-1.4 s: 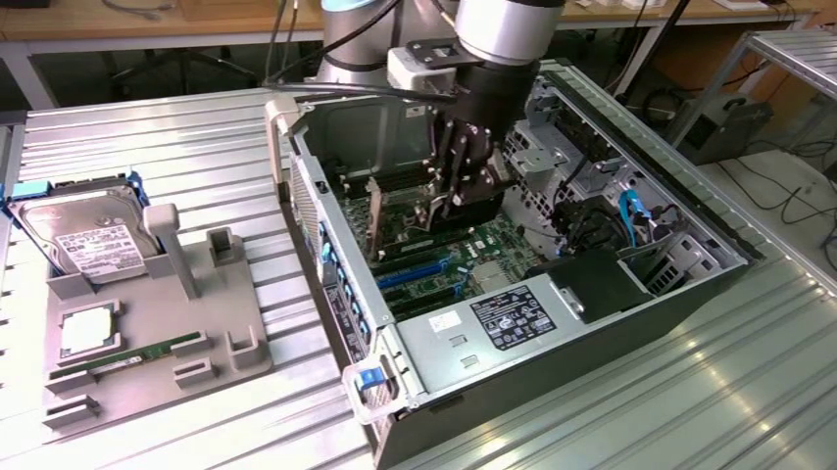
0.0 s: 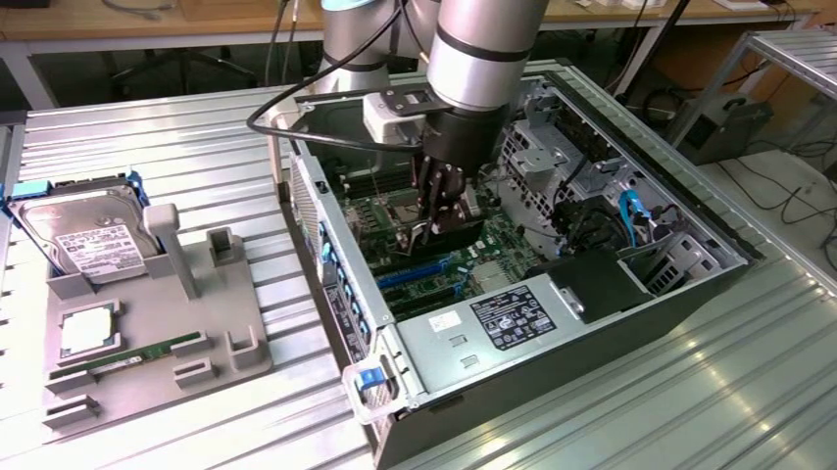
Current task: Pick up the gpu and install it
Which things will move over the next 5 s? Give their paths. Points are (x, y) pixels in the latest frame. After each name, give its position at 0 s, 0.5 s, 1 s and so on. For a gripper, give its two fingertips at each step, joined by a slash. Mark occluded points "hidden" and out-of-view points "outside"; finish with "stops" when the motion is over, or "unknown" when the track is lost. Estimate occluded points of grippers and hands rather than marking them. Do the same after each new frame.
black graphics card: (443, 238) (443, 240) (442, 243) (442, 246) (441, 248) (439, 249) stops

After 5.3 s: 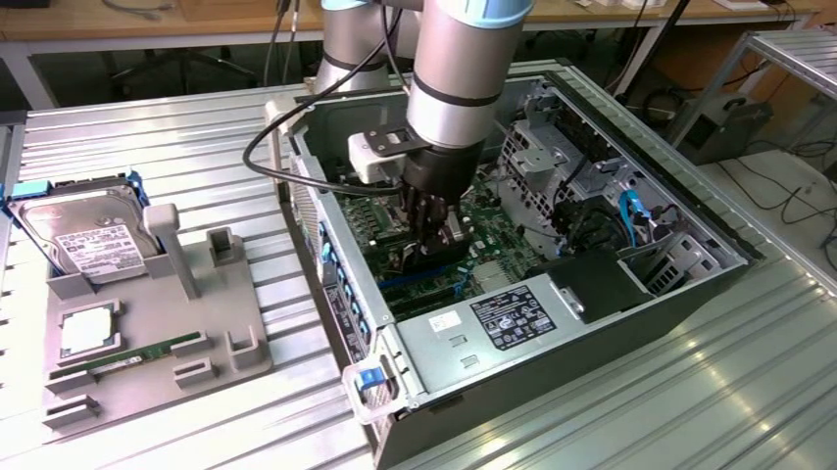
black robot gripper: (422, 255)/(420, 248) (422, 256)/(420, 250) (423, 258)/(419, 249) (424, 260)/(418, 247) (425, 250)/(418, 234) (424, 239)/(418, 226) (417, 232)/(414, 225) (411, 232)/(409, 227) (407, 237)/(406, 232) (405, 242)/(404, 236) (405, 244)/(404, 239)

